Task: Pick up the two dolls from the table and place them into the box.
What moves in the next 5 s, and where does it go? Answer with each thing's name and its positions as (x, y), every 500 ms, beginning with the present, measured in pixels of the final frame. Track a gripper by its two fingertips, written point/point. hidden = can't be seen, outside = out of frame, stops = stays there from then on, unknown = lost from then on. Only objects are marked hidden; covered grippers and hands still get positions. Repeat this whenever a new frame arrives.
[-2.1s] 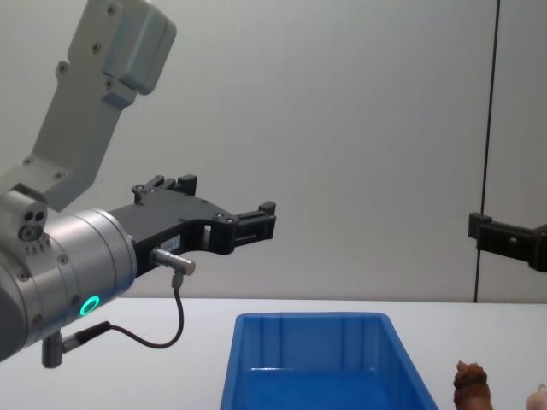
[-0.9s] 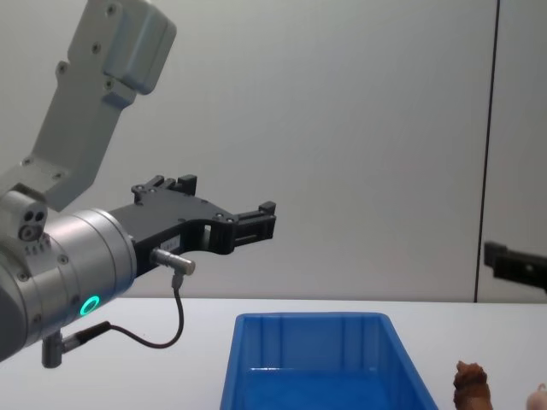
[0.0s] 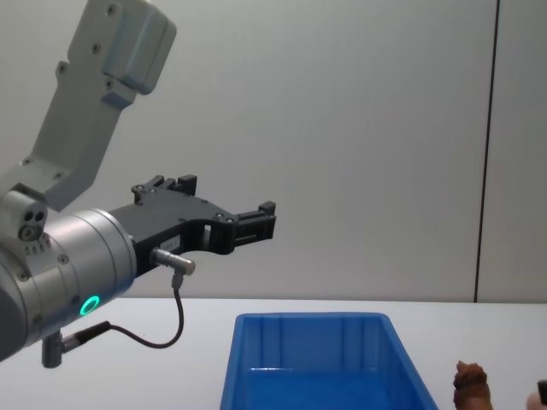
pink toy pig: (540, 403) (540, 403) (540, 403) (539, 397) (524, 354) (465, 288) (388, 334) (354, 405) stops
right gripper: (543, 392)/(545, 373) outside outside outside (523, 377)/(540, 367) (459, 310)/(494, 299) (381, 329)/(421, 312) (351, 355)/(407, 330) (388, 350)/(457, 326) (435, 364)/(505, 344) (450, 395)/(519, 380)

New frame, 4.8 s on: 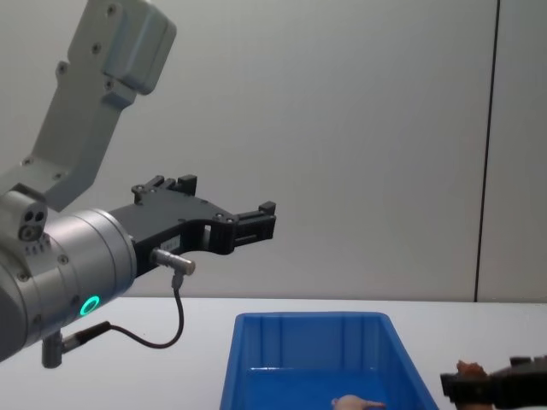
brown toy lion: (473, 395) (473, 395) (477, 394) (474, 366) (441, 293) (374, 346) (334, 380) (327, 386) stops
left gripper: (188, 184)/(268, 214) (188, 184)/(268, 214) (188, 184)/(268, 214) (188, 184)/(268, 214) (188, 184)/(268, 214) (188, 184)/(268, 214) (188, 184)/(268, 214) (188, 184)/(268, 214) (181, 186)/(260, 216) (149, 217)/(228, 250) (119, 284)/(197, 319)
right gripper: (448, 384)/(517, 366) (453, 408)/(522, 401) (471, 408)/(503, 408) (466, 381)/(497, 373) (434, 307)/(464, 297) (363, 305)/(398, 292) (333, 328)/(390, 309) (396, 304)/(458, 286) (443, 283)/(507, 268) (466, 273)/(529, 259) (472, 270)/(535, 256)

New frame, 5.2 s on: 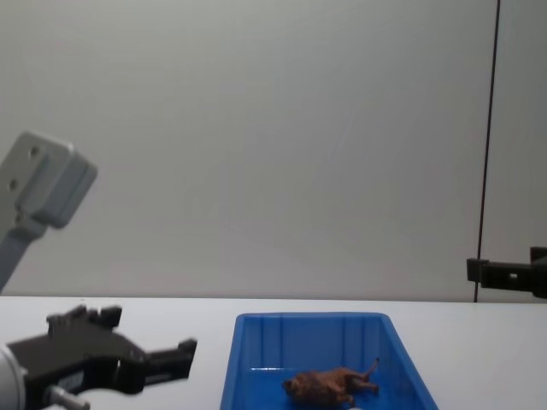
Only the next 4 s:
blue toy figure: hidden hidden hidden hidden hidden (161, 398) (203, 387) (245, 375) (270, 368)
left gripper: (112, 316)/(188, 351) (113, 363)/(187, 391) (117, 393)/(189, 407) (131, 404)/(192, 408) (146, 406)/(175, 408) (155, 376)/(186, 395) (200, 306)/(239, 330) (245, 237)/(293, 264) (272, 196)/(325, 225)

